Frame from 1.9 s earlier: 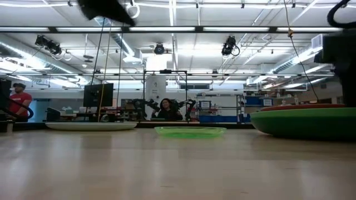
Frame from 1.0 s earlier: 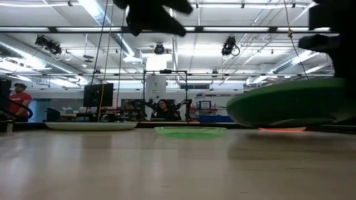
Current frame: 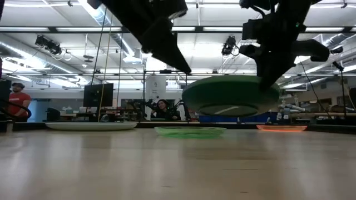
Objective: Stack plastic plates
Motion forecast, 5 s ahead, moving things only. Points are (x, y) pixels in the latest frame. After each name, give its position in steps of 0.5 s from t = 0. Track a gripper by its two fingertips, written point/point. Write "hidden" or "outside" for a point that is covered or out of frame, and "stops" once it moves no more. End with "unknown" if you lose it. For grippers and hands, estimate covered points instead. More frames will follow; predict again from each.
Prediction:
large dark green plate: (231, 96) (229, 98) (229, 101) (225, 95) (219, 88) (187, 89) (154, 91) (103, 96) (82, 111) (89, 113) (94, 115)
robot's left gripper: (187, 69)/(191, 71) (191, 74)/(196, 78) (196, 81)/(199, 89) (198, 86)/(197, 94) (198, 88)/(196, 94) (195, 90)/(194, 92) (150, 90)/(149, 92) (109, 94)/(109, 96) (92, 112)/(92, 115) (103, 113)/(103, 115) (96, 114)/(96, 119)
robot's right gripper: (260, 91)/(258, 90) (260, 94)/(258, 94) (261, 95)/(260, 95) (258, 88)/(256, 88) (254, 82)/(252, 81) (248, 80)/(242, 78) (252, 74)/(242, 70) (254, 66)/(244, 63) (247, 61)/(238, 58) (248, 61)/(239, 58) (249, 61)/(242, 60)

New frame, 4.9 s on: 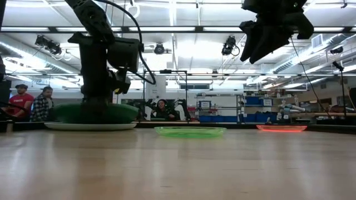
robot's left gripper: (100, 115)/(100, 119) (103, 74)/(103, 76) outside outside outside outside outside outside outside outside (73, 63)/(72, 63)
robot's right gripper: (250, 62)/(242, 60) (248, 55)/(242, 54) (219, 49)/(213, 47) (221, 39)/(213, 35) (236, 32)/(225, 29) (228, 39)/(219, 35) (222, 46)/(214, 42) (221, 47)/(213, 42) (225, 50)/(216, 45) (222, 51)/(214, 44) (203, 50)/(201, 45)

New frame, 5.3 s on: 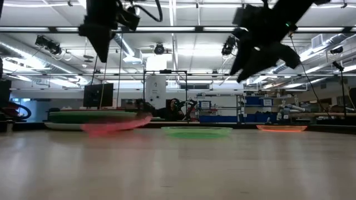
translucent pink plate: (116, 124) (120, 130) (120, 131) (120, 131) (121, 131) (121, 128) (145, 109) (181, 103) (193, 124) (197, 131) (197, 131)
robot's left gripper: (104, 62)/(104, 62) (133, 73)/(134, 74) (133, 92)/(134, 95) (129, 119)/(125, 125) (117, 127)/(116, 132) (118, 134)/(117, 137) (142, 108)/(142, 108) (184, 93)/(184, 93) (191, 112)/(191, 113) (191, 93)/(191, 94) (206, 52)/(207, 48)
robot's right gripper: (237, 80)/(231, 74) (256, 88)/(251, 83) (254, 84)/(249, 79) (253, 84)/(250, 80) (252, 85)/(249, 80) (254, 86)/(251, 81) (257, 88)/(253, 83) (257, 88)/(253, 83) (259, 88)/(255, 83) (270, 72)/(264, 70) outside

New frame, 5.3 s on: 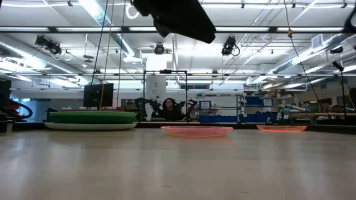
translucent blue plate: hidden hidden hidden hidden hidden (224, 93) (214, 107) (196, 131) stops
robot's left gripper: (212, 40)/(213, 35) (215, 35)/(216, 30) (215, 36)/(216, 31) (188, 56)/(189, 55) (180, 52)/(181, 51) (164, 23)/(165, 20) (168, 38)/(170, 37) (125, 42)/(123, 42) (123, 93)/(122, 92) (141, 23)/(141, 21) (128, 26)/(127, 24)
robot's right gripper: outside outside outside outside outside (269, 79)/(269, 79) (218, 108)/(218, 108) (215, 102)/(218, 104) (257, 113)/(259, 109) (267, 120)/(271, 117) (254, 120)/(259, 118)

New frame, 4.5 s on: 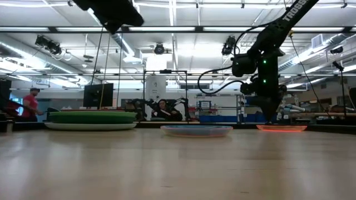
translucent orange plate: (281, 128) (281, 128) (281, 128) (281, 128) (288, 125) (289, 124) (292, 124) (291, 121) (250, 112) (201, 105) (198, 117)
robot's left gripper: (141, 23)/(141, 21) (128, 26)/(127, 24) (129, 18)/(125, 5) (107, 19)/(98, 5) (101, 17)/(90, 4) (96, 17)/(84, 3) (102, 21)/(92, 9) (105, 23)/(96, 12) (104, 29)/(97, 20) (107, 18)/(98, 5) (124, 55)/(116, 40)
robot's right gripper: (267, 120)/(271, 117) (254, 120)/(259, 118) (240, 110)/(248, 109) (245, 126)/(253, 123) (264, 130)/(270, 127) (270, 125)/(274, 121) (298, 130)/(297, 125) (300, 127)/(300, 127) (267, 105)/(267, 105) (234, 112)/(234, 112) (224, 111)/(218, 104)

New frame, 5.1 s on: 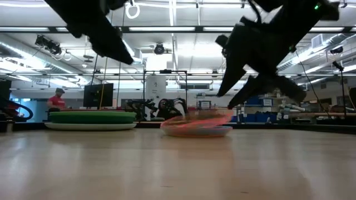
translucent lime green plate: (197, 132) (197, 132) (197, 132) (194, 126) (191, 125) (190, 128) (191, 129) stops
translucent pink plate: (197, 131) (197, 131) (197, 131) (194, 126) (191, 125) (190, 127) (191, 129) stops
translucent blue plate: (196, 131) (196, 131) (196, 131) (194, 125) (191, 124) (190, 127) (191, 128) stops
translucent orange plate: (197, 120) (196, 130) (196, 130) (194, 124) (191, 124) (190, 126) (191, 128) stops
robot's left gripper: (132, 61)/(123, 48) (169, 92)/(163, 92) (193, 126)/(188, 135) (190, 132)/(189, 138) (188, 133)/(188, 135) (192, 117)/(191, 123) (201, 123)/(203, 128) (201, 82)/(206, 80) (208, 84)/(217, 81) (208, 100)/(220, 101) (210, 117)/(222, 122)
robot's right gripper: (229, 107)/(219, 97) (247, 95)/(234, 84) (253, 94)/(240, 83) (255, 95)/(241, 84) (255, 95)/(241, 85) (257, 96)/(242, 86) (257, 96)/(245, 88) (281, 89)/(264, 82) (270, 84)/(255, 77) (269, 85)/(254, 78) (269, 86)/(254, 80)

